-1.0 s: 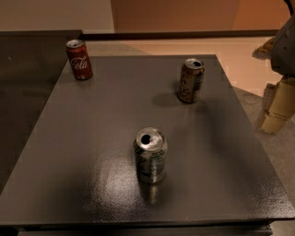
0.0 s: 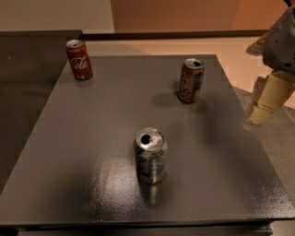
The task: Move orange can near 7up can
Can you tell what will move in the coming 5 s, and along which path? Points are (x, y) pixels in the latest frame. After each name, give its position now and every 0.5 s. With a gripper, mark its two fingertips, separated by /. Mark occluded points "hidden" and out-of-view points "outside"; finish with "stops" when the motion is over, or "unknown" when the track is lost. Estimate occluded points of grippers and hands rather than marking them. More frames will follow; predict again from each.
orange can: (191, 81) (191, 81) (191, 81) (191, 81) (191, 81) (191, 81) (192, 80) (194, 79) (195, 77) (194, 83) (192, 93)
robot gripper: (249, 125)/(248, 51) (234, 114)/(242, 47) (217, 106)/(230, 47) (201, 99)/(218, 49) (189, 92)/(208, 48) (185, 88)/(202, 52) (186, 83)/(198, 56) (189, 78)/(196, 59) (191, 76)/(198, 57) (192, 83)/(194, 61) (192, 94)/(191, 70)

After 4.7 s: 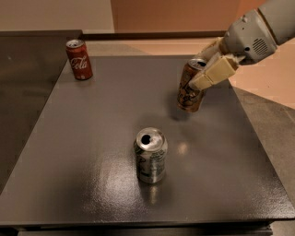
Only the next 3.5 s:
orange can: (193, 85) (192, 97) (191, 110) (190, 111) (189, 114) (188, 125) (186, 133) (184, 140)
robot gripper: (192, 85)/(193, 62) (193, 99)/(190, 73) (193, 112)/(186, 85) (192, 114)/(184, 86) (191, 117)/(183, 89) (190, 128)/(180, 100) (189, 138)/(178, 108) (187, 145)/(176, 115)

